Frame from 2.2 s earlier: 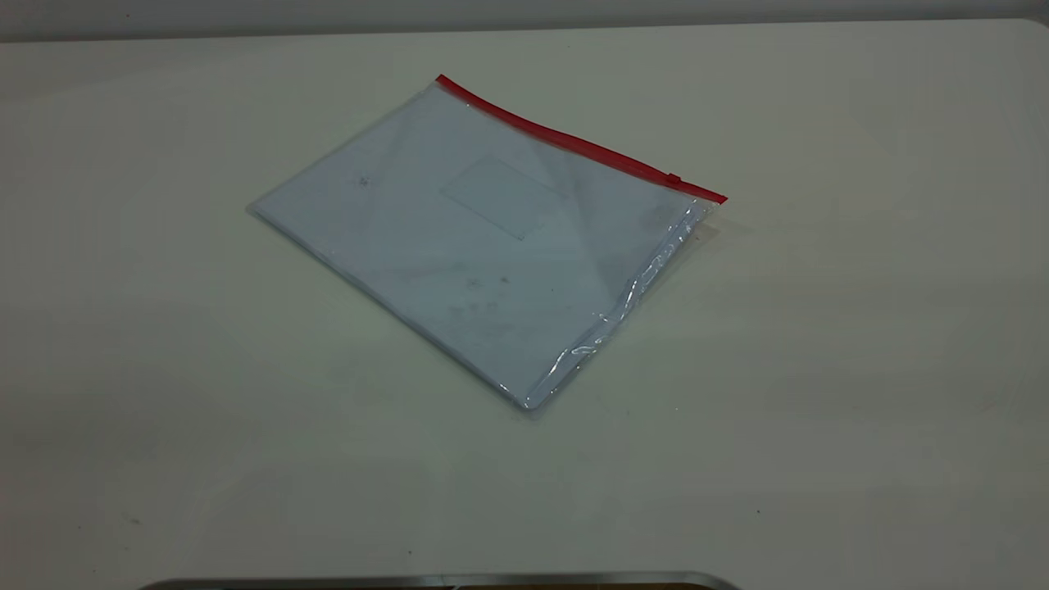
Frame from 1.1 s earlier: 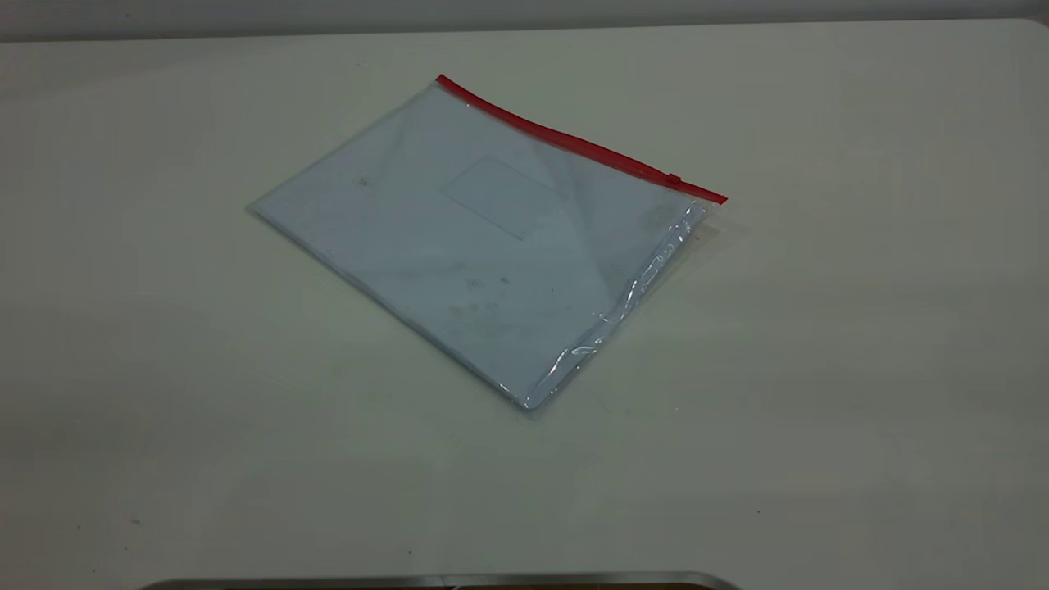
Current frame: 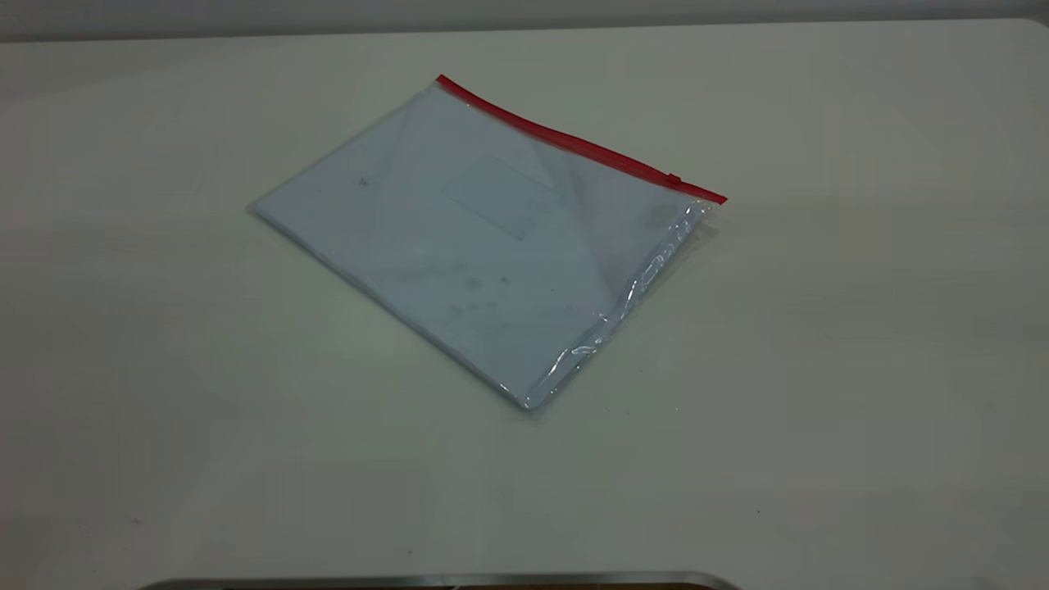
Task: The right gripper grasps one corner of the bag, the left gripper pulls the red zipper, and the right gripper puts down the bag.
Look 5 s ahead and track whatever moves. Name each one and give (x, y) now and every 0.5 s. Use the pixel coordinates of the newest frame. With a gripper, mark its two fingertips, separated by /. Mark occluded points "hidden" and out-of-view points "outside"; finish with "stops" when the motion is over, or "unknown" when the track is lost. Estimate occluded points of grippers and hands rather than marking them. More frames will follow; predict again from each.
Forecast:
clear plastic bag with red zipper: (490, 233) (490, 233) (490, 233) (490, 233) (484, 233) (474, 234) (473, 245) (477, 261) (480, 277) stops
red zipper slider: (674, 179) (674, 179) (674, 179) (674, 179) (663, 169) (645, 153) (625, 134) (603, 114) (581, 93) (571, 84) (570, 84)
robot's left gripper: outside outside outside outside outside outside outside outside outside (498, 48)/(525, 54) (576, 53)/(603, 62)
robot's right gripper: outside (1038, 46)/outside (822, 133)/(877, 149) (722, 194)/(762, 210) (666, 201)/(701, 218) (661, 217)/(665, 219) (689, 261)/(690, 262) (639, 85)/(640, 86) (621, 141)/(622, 142) (612, 138)/(613, 138) (612, 137)/(613, 138)

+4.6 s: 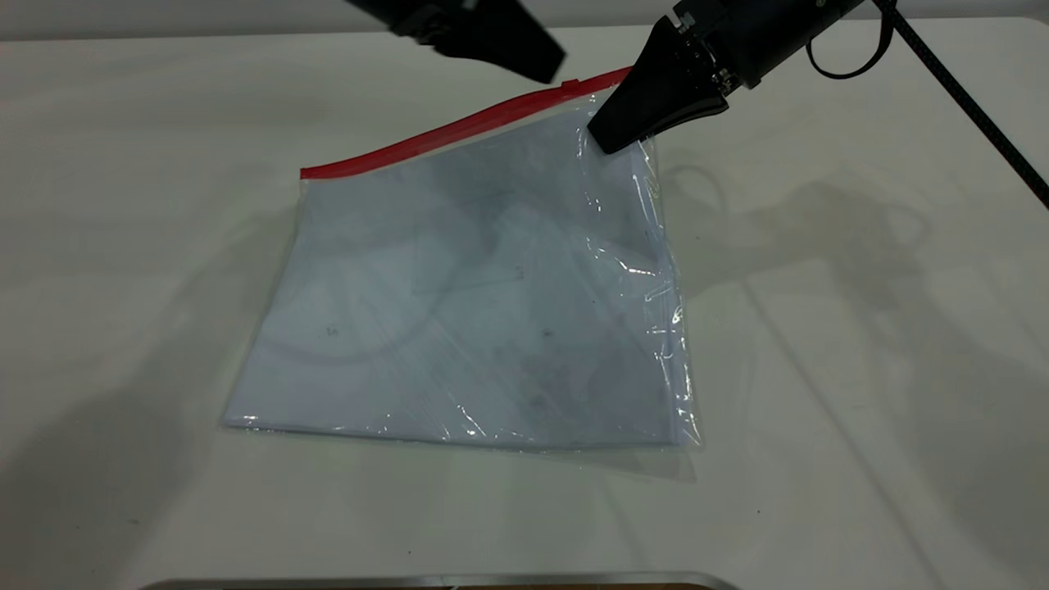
clear plastic bag with red zipper: (480, 284) (480, 284) (480, 284) (480, 284) (480, 284) (482, 282) (487, 274) (492, 266) (505, 236) (529, 209) (544, 192)
red zipper slider: (570, 84) (570, 84) (570, 85) (570, 86) (571, 90) (572, 92) (573, 86) (571, 80) (509, 77) (454, 84) (376, 113)
robot's left gripper: (526, 46)/(552, 54) (578, 62)/(606, 70) (590, 60)/(613, 64) (589, 70)/(608, 75) (589, 78)/(599, 81) (584, 79)/(590, 82) (583, 74)/(587, 76) (570, 67)/(572, 69) (505, 66)/(507, 67) (453, 75)/(455, 76) (370, 104)/(372, 106)
robot's right gripper: (612, 138)/(613, 138) (612, 137)/(613, 138) (612, 137)/(613, 138) (612, 137)/(613, 138) (612, 137)/(614, 138) (613, 137)/(614, 138) (615, 126)/(616, 127) (627, 113)/(629, 114) (631, 72)/(633, 73) (646, 24)/(647, 26) (667, 3)/(668, 5)

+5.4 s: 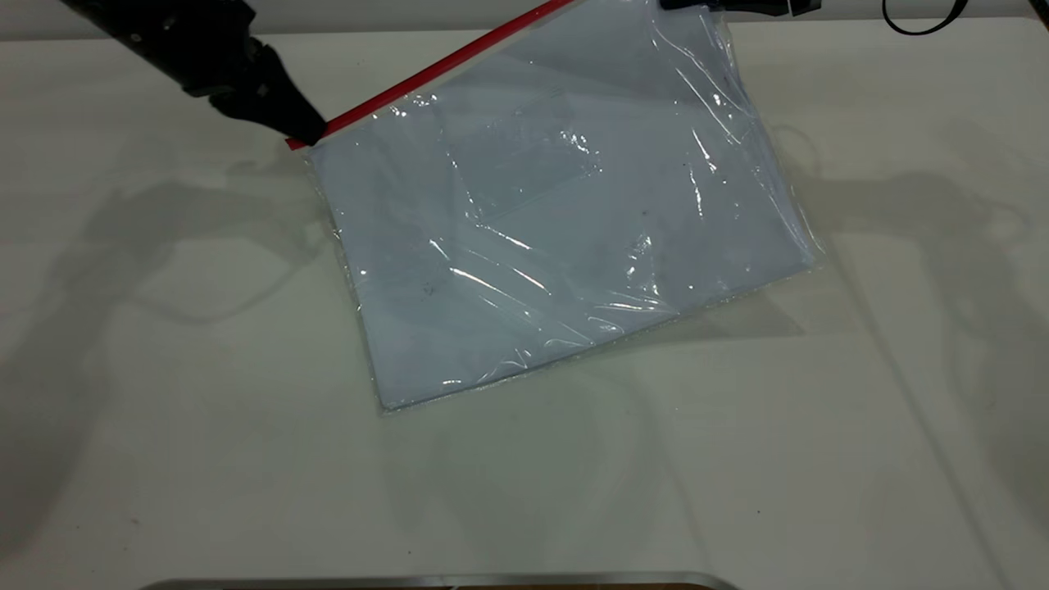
clear plastic bag with red zipper: (552, 184) (555, 219) (558, 258) (562, 270) stops
red zipper slider: (313, 133) (333, 156) (361, 175) (377, 169) stops
robot's left gripper: (313, 121)/(316, 123) (314, 77)/(325, 81) outside outside outside outside outside outside outside outside outside
robot's right gripper: outside (673, 12)/(675, 15) (690, 176)/(713, 168) (853, 101)/(892, 83) outside outside outside outside outside outside outside

